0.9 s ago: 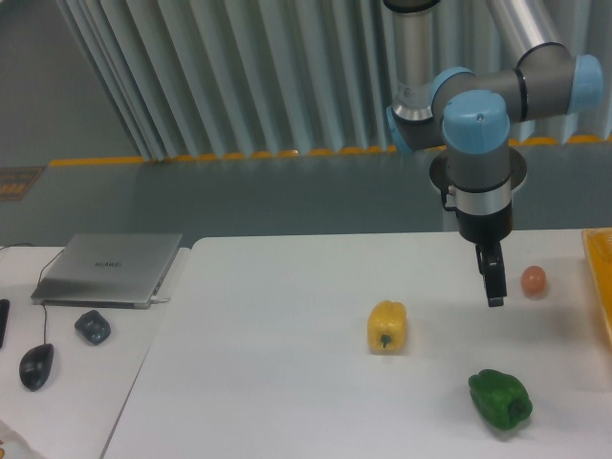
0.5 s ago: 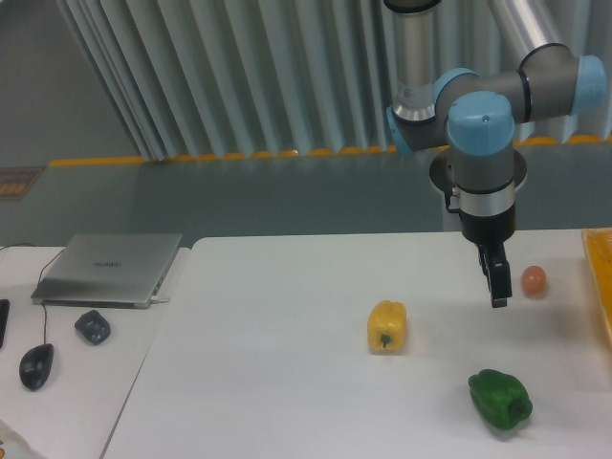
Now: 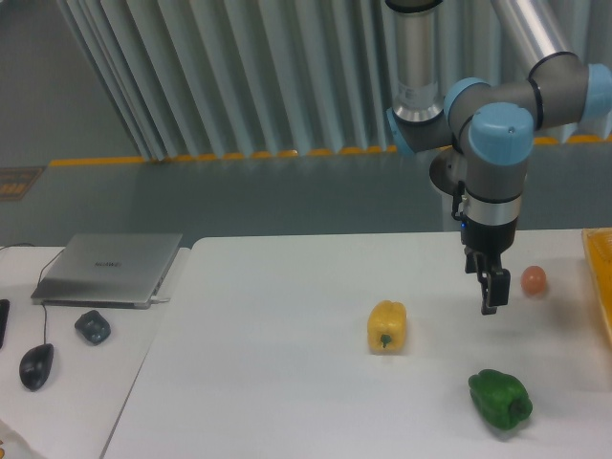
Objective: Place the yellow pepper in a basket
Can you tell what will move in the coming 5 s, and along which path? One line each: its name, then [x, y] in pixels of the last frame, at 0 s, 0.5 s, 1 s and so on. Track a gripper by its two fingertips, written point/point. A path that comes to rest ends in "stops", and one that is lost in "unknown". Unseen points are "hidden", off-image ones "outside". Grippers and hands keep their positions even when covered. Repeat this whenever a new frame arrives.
yellow bell pepper: [387, 326] [387, 326] [387, 326] [387, 326] [387, 326] [389, 327] [392, 328] [405, 335] [405, 335] [422, 335] [422, 335]
gripper: [487, 314]/[471, 276] [473, 313]/[455, 276] [439, 316]/[420, 280] [418, 319]/[378, 297] [419, 327]/[374, 313] [414, 335]/[371, 320] [409, 333]/[376, 321] [418, 332]/[375, 318] [423, 333]/[379, 320] [439, 344]/[394, 329] [437, 344]/[392, 329]

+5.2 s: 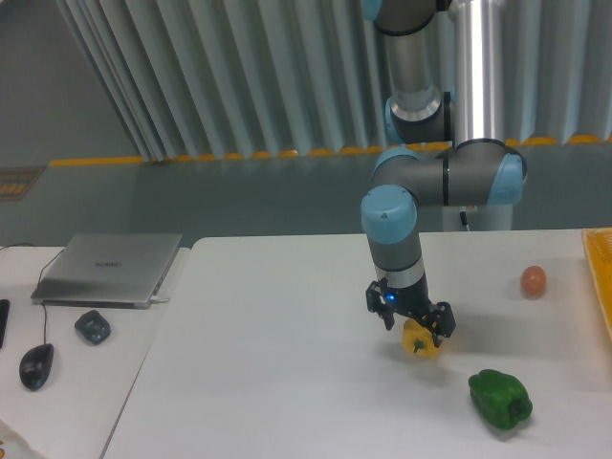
yellow bell pepper: [422, 335] [422, 335] [423, 330] [451, 318] [514, 304] [576, 289] [610, 282] hidden hidden hidden hidden
gripper: [437, 343]/[393, 329] [445, 343]/[402, 326] [442, 341]/[413, 329] [440, 325]/[419, 314] [496, 308]/[481, 289] [581, 302]/[569, 279] outside outside outside outside [588, 304]/[563, 264]

